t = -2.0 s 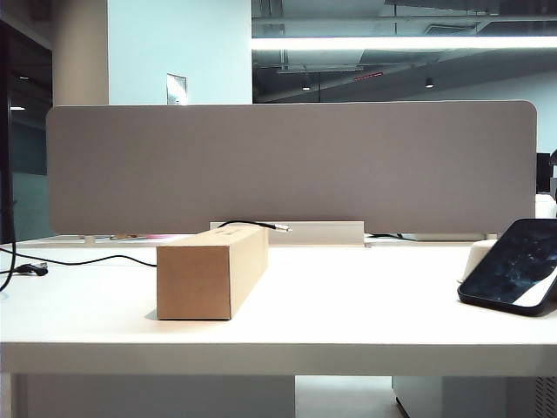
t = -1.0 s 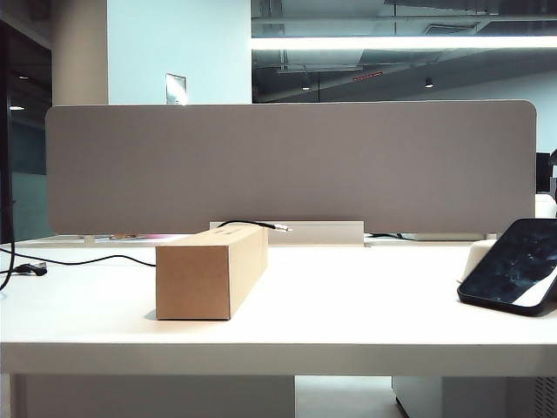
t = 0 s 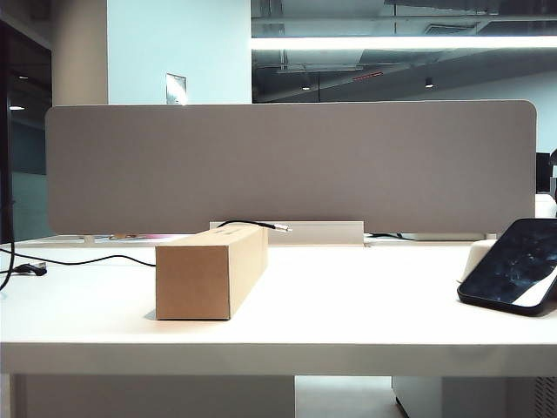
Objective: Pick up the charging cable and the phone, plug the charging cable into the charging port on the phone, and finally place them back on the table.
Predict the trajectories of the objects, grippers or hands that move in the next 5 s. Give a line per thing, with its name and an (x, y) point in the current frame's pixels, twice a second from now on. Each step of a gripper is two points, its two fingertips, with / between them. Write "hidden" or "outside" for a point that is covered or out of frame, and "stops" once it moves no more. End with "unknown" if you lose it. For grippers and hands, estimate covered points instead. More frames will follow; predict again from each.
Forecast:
black smartphone: (515, 266) (515, 266) (515, 266) (515, 266) (515, 266) (515, 266) (507, 258) (498, 241) (493, 189) (491, 176) (489, 178)
robot's left gripper: outside outside (23, 26)/(24, 26) (41, 4)/(42, 3) (132, 63)/(133, 62) (215, 99)/(215, 99) (229, 123)/(229, 123) (247, 126)/(248, 126) (275, 176)/(277, 177) (280, 204)/(282, 214) (275, 220)/(277, 232)
robot's right gripper: outside outside (542, 240)/outside (521, 271)/outside (508, 271)/outside (510, 279)/(550, 307) (497, 278)/(504, 284) (476, 255)/(478, 258) (471, 196)/(473, 200) stops

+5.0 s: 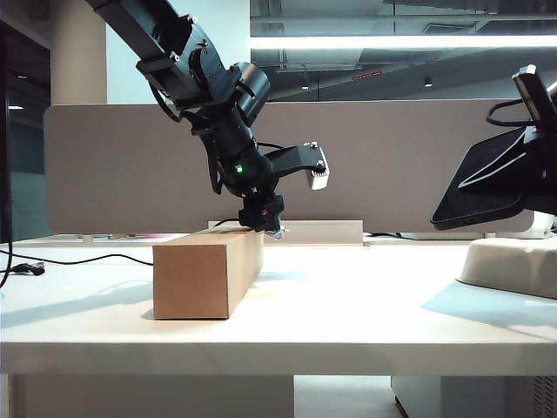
black charging cable: (108, 256) (106, 256) (105, 255) (101, 259) (122, 248) (140, 237) (139, 241) (105, 252) (103, 257) stops
robot's left gripper: (275, 220)/(277, 233) (275, 213)/(278, 226) (272, 219)/(275, 232) (264, 227)/(264, 228) (263, 144)/(264, 145) (306, 141)/(307, 141) (299, 166)/(300, 166) (260, 234)/(261, 234) (259, 246)/(264, 247) (254, 225)/(260, 227) (246, 232)/(251, 235)

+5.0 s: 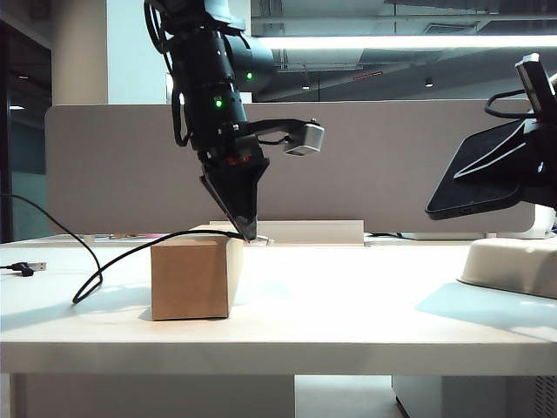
black smartphone: (484, 169) (484, 169) (484, 169) (484, 168) (476, 98) (477, 41) (477, 9) hidden hidden hidden hidden
black charging cable: (103, 259) (103, 259) (103, 259) (103, 258) (146, 235) (164, 204) (173, 191) (175, 193) (183, 195) (189, 197) (188, 197)
robot's left gripper: (246, 232)/(251, 235) (256, 239)/(261, 242) (256, 243)/(259, 244) (255, 244)/(256, 245) (302, 176)/(303, 176) (383, 32)/(384, 28) outside outside outside outside outside
robot's right gripper: (462, 188)/(464, 191) (462, 188)/(464, 191) (463, 189)/(465, 192) (463, 189)/(464, 192) (459, 114)/(460, 118) (470, 22)/(470, 27) outside outside stops

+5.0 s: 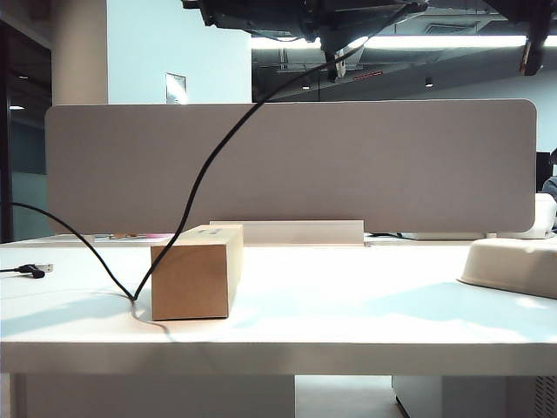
black charging cable: (188, 197) (192, 196) (188, 193) (178, 188) (180, 188) (181, 190) (184, 188) stops
robot's left gripper: outside outside outside outside outside (416, 0)/outside outside outside outside stops

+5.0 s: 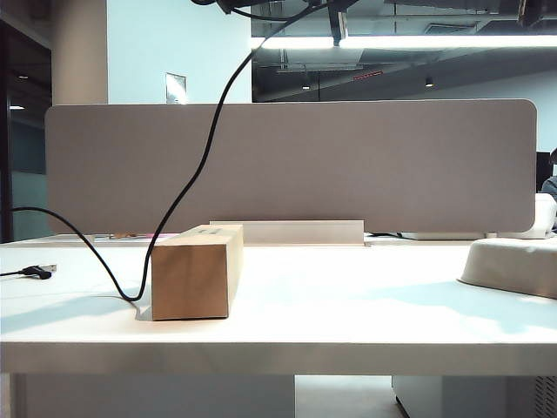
black smartphone: hidden hidden hidden (491, 59) (497, 103) (504, 102) (506, 105) (505, 105) (505, 105) (505, 105) (498, 79)
black charging cable: (185, 186) (187, 187) (198, 215) (164, 316) (165, 319) (165, 319) (165, 319) (165, 319) (165, 319) (160, 318) (168, 287)
robot's left gripper: outside outside outside outside (299, 67)/(299, 66) (346, 165)/(347, 164) (372, 261)/(400, 260) (369, 286)/(398, 287) (375, 293)/(403, 294) (383, 297)/(391, 298) (374, 250)/(376, 250)
robot's right gripper: outside outside outside (485, 109)/(487, 112) (489, 117)/(490, 120) (495, 120)/(497, 123) stops

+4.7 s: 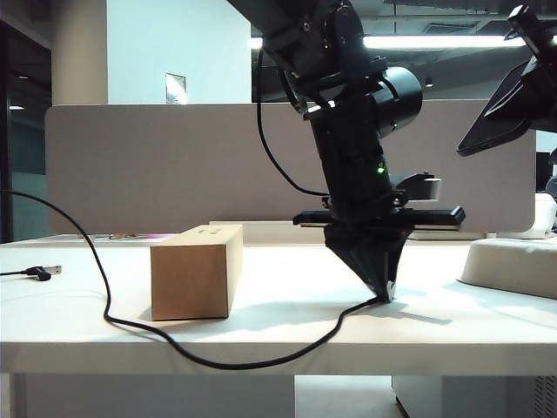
black smartphone: (505, 105) (492, 57) (479, 10) hidden hidden hidden hidden hidden hidden hidden (512, 140)
black charging cable: (158, 318) (176, 263) (194, 208) (199, 197) (201, 194) (203, 194) (207, 195) (214, 195) (216, 197) (225, 215) (237, 258)
robot's left gripper: (383, 296)/(386, 297) (388, 165)/(390, 164) (394, 33)/(395, 30) outside outside outside outside outside outside outside (266, 87)/(267, 87)
robot's right gripper: (494, 124)/(496, 127) (485, 104)/(487, 107) (474, 2)/(474, 5) outside outside outside outside outside outside (464, 4)/(465, 8) (506, 162)/(508, 165)

